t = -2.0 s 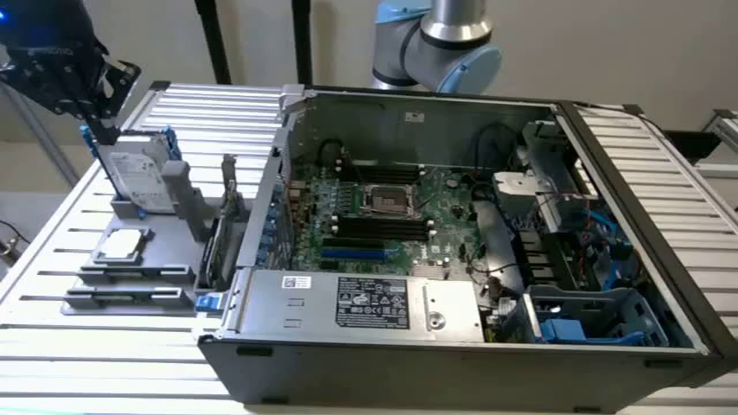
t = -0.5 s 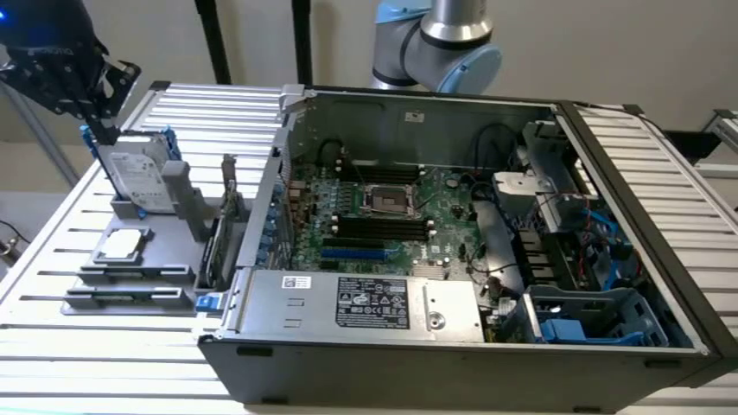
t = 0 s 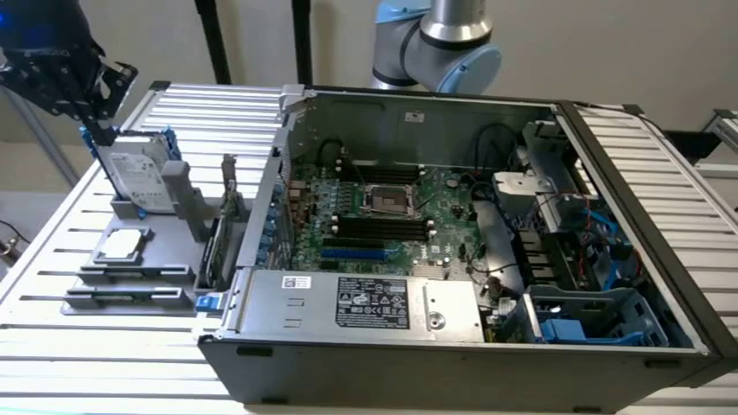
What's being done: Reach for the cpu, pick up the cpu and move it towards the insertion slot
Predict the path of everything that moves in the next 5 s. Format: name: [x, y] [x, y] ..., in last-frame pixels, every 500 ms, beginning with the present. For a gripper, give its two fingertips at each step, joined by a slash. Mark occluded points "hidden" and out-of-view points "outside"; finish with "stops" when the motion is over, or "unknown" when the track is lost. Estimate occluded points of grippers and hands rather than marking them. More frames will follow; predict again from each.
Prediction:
gripper: [108, 142]/[108, 142] [92, 146]/[92, 146] [78, 151]/[78, 151] [75, 154]/[74, 154] [76, 154]/[72, 154] [87, 154]/[61, 153] [95, 154]/[51, 153] [102, 158]/[47, 157] [104, 165]/[51, 164] [107, 172]/[54, 171] [109, 179]/[57, 178]

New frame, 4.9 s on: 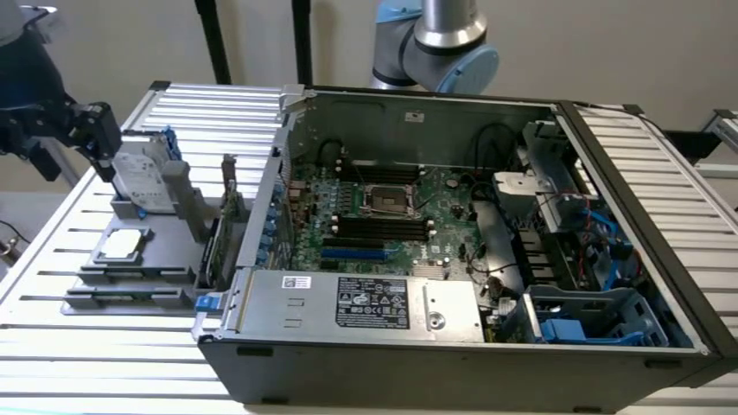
gripper: [108, 177]/[56, 176] [111, 184]/[59, 183] [112, 192]/[61, 191] [115, 200]/[64, 199] [119, 207]/[69, 206] [125, 212]/[76, 212] [129, 217]/[80, 217] [132, 222]/[83, 221] [134, 226]/[87, 225] [137, 230]/[90, 230] [138, 233]/[92, 232]

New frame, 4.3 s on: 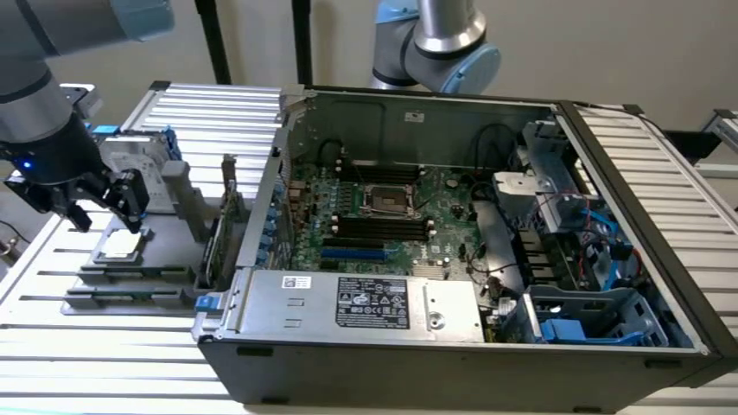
gripper: [136, 228]/[89, 228] [138, 232]/[92, 231] [139, 234]/[93, 233] [140, 238]/[95, 237] [141, 241]/[97, 240] stops

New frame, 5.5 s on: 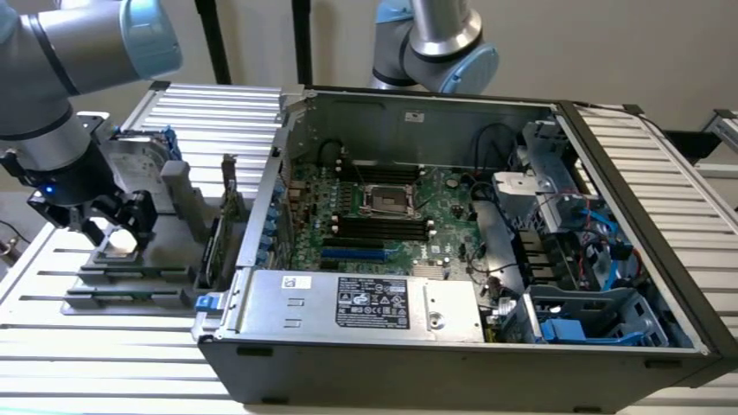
square silver CPU: [121, 243] [121, 243] [121, 243] [121, 243] [121, 243] [121, 243] [121, 243] [121, 243] [120, 240] [117, 235] [115, 229]

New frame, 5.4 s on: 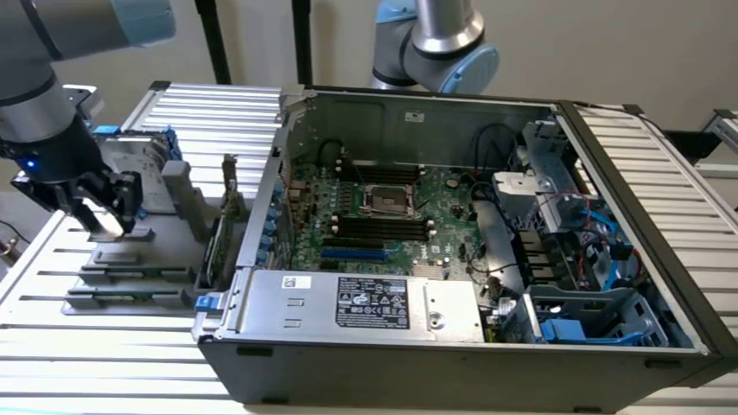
square silver CPU: [113, 225] [107, 214] [101, 204] [101, 195] [105, 184] [114, 173] [128, 160] [145, 152] [163, 145] [182, 142] [205, 140]
gripper: [129, 227]/[94, 226] [124, 217]/[88, 216] [121, 207]/[84, 206] [123, 198]/[84, 196] [128, 187]/[89, 185] [139, 174]/[98, 173] [154, 162]/[112, 160] [171, 152]/[128, 150] [190, 145]/[148, 143] [211, 142]/[169, 140] [232, 140]/[190, 138]

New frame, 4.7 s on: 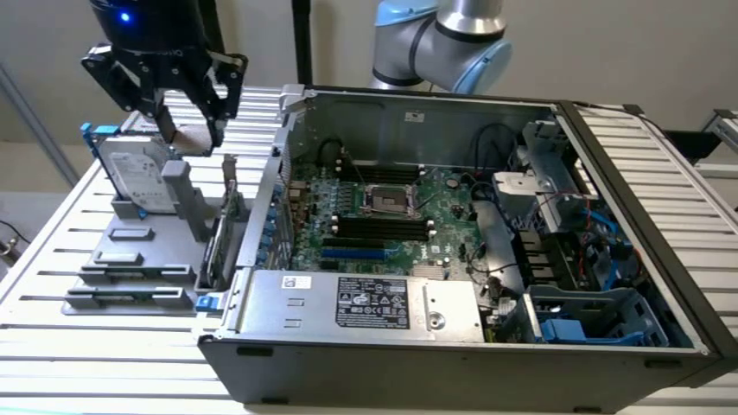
square silver CPU: [193, 141] [213, 139] [235, 138] [256, 137] [273, 137] [297, 137] [319, 138] [340, 140] [359, 142] [371, 142] [380, 140]
gripper: [220, 141]/[177, 139] [241, 139]/[199, 137] [261, 138]/[220, 136] [282, 138]/[241, 136] [302, 138]/[262, 136] [322, 139]/[282, 137] [342, 140]/[303, 137] [362, 141]/[323, 139] [380, 144]/[341, 142] [391, 143]/[354, 141] [399, 141]/[363, 139]

